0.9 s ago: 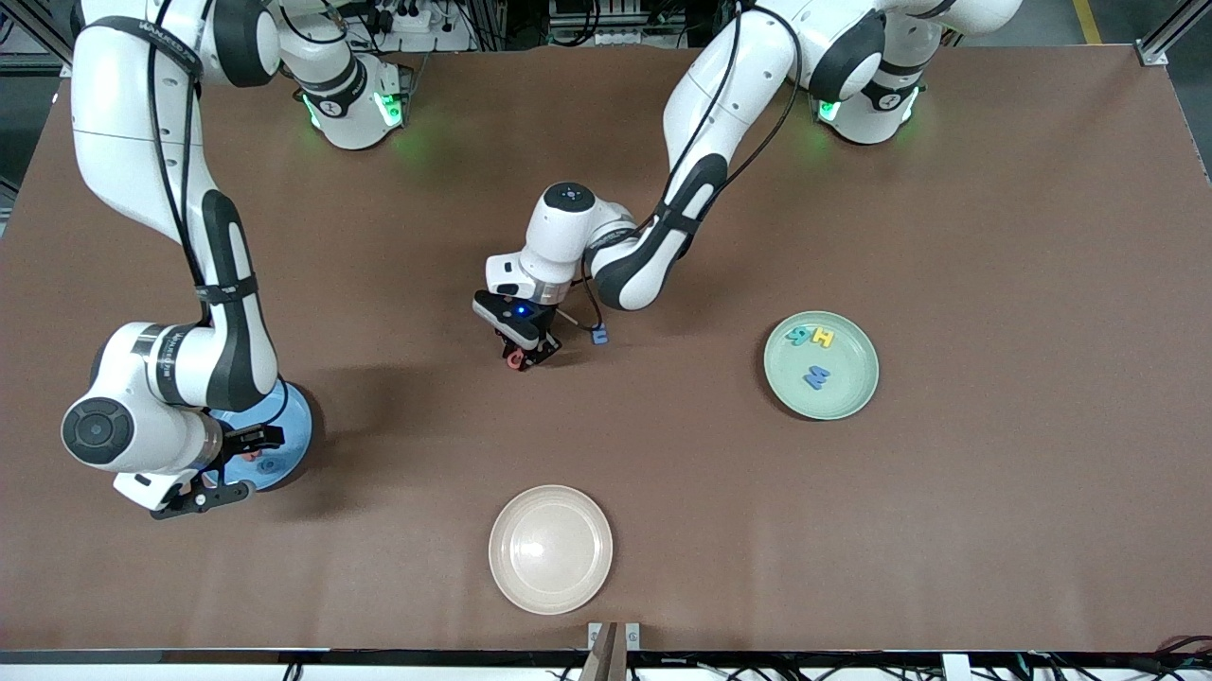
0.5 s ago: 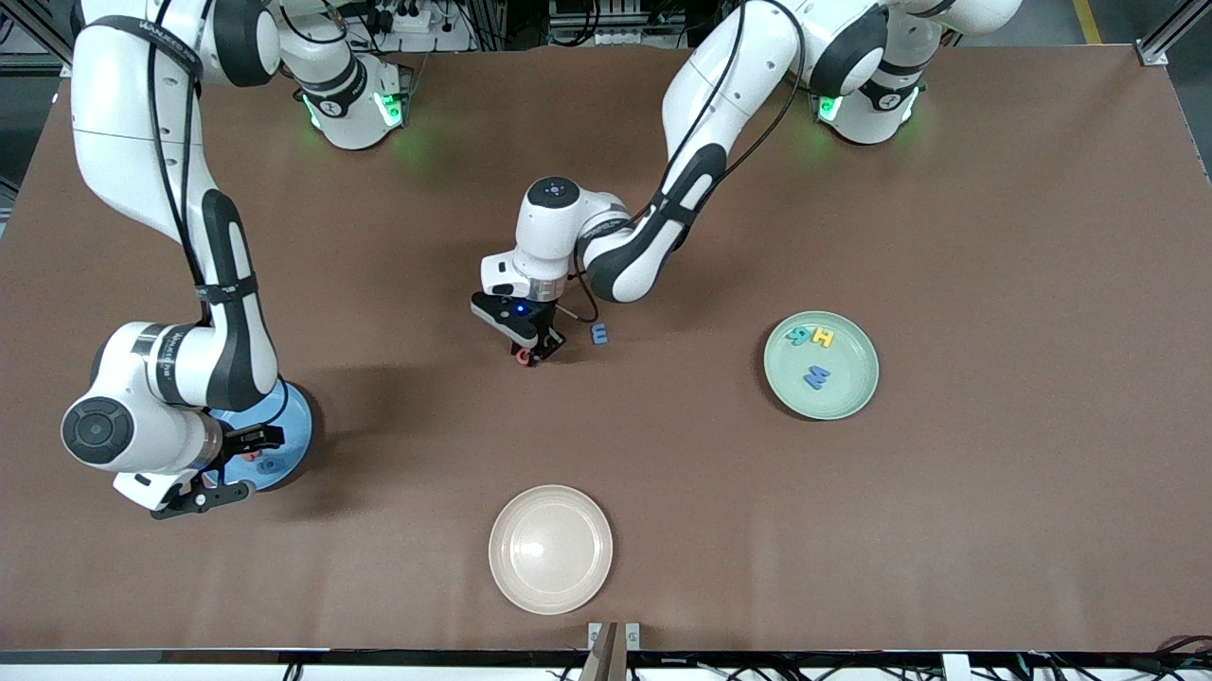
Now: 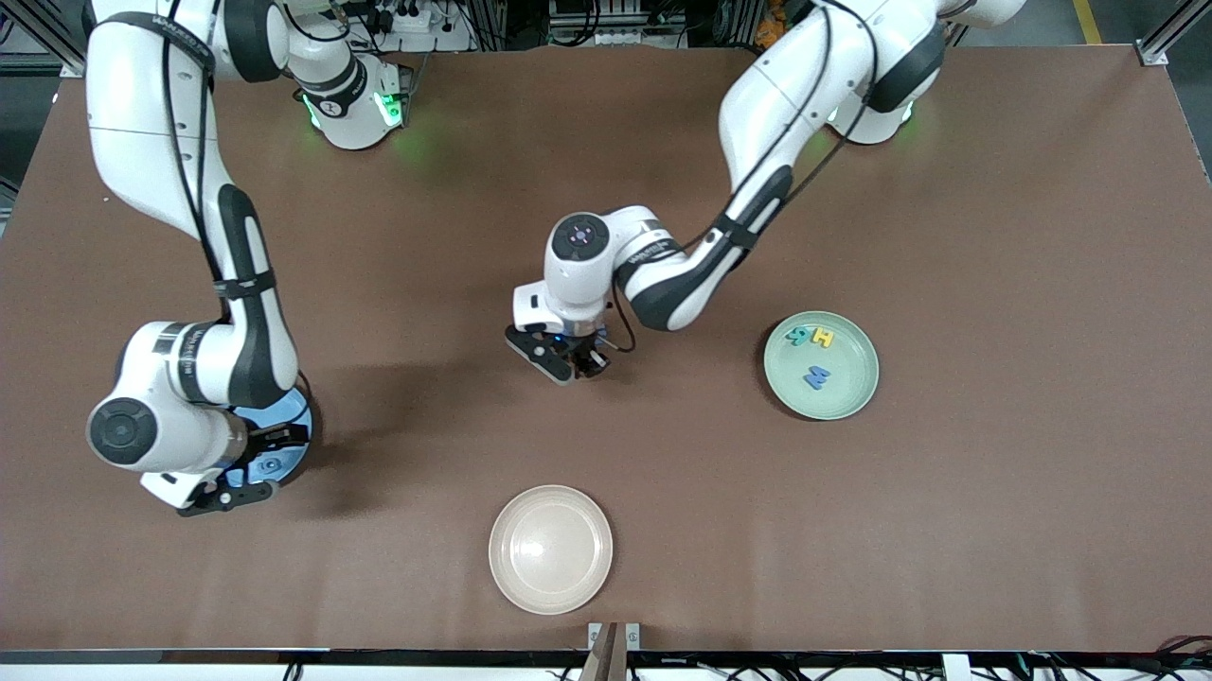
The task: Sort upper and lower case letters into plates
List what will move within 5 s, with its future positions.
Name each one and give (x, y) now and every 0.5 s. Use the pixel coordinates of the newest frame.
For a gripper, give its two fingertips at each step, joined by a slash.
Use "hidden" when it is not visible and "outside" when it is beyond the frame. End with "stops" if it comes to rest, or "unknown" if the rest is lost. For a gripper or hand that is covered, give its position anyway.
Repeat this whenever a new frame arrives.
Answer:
robot's left gripper: (562, 362)/(576, 373) (655, 364)/(670, 377) (767, 353)/(782, 365) (820, 336)/(835, 348) (829, 334)/(859, 356) (826, 335)/(868, 365) (835, 369)/(888, 383) (879, 401)/(940, 410) (937, 403)/(1008, 411) (981, 389)/(1053, 394) (1054, 346)/(1128, 341)
robot's right gripper: (247, 452)/(301, 440) (394, 426)/(448, 422) (525, 376)/(576, 376) (586, 342)/(634, 337) (589, 331)/(635, 325) (583, 331)/(630, 324) (592, 333)/(624, 328) (596, 336)/(609, 335) (504, 384)/(519, 384) (369, 415)/(385, 415) (270, 424)/(286, 422)

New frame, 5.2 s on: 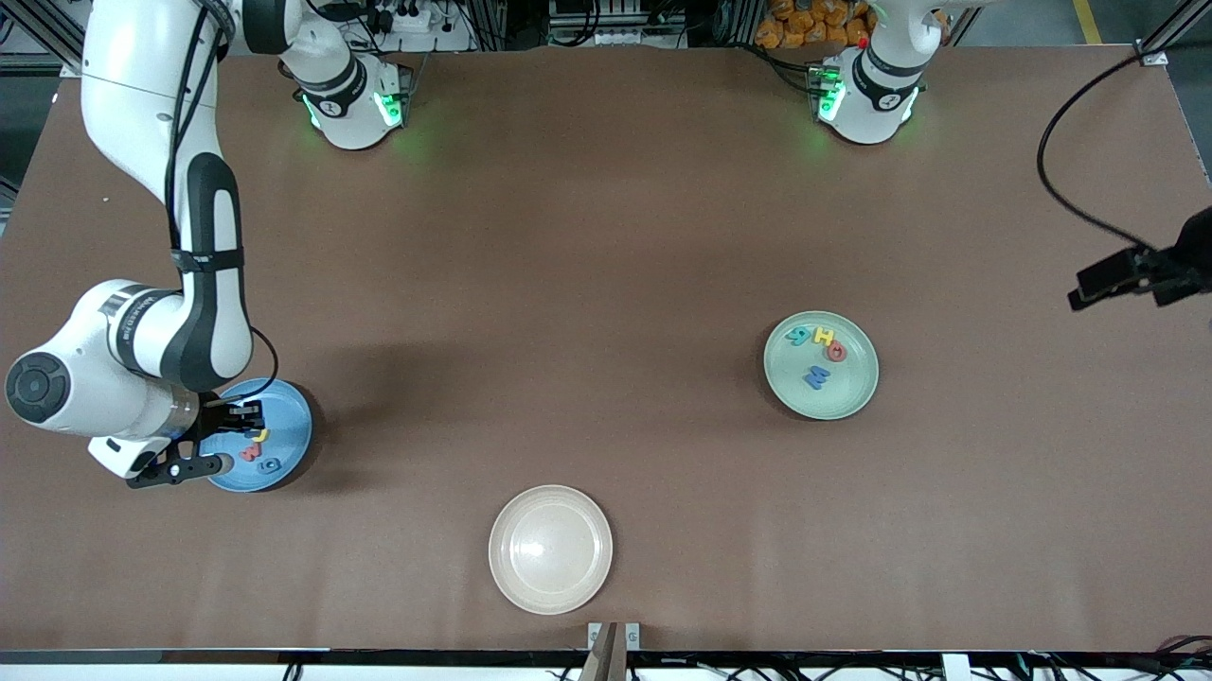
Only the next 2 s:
robot's left gripper: (1074, 305)/(1152, 300) (1083, 264)/(1162, 257) (1060, 236)/(1137, 231) stops
robot's right gripper: (247, 426)/(263, 423) (242, 432)/(292, 421) (196, 378)/(260, 366) (97, 281)/(175, 269) (78, 253)/(160, 246)

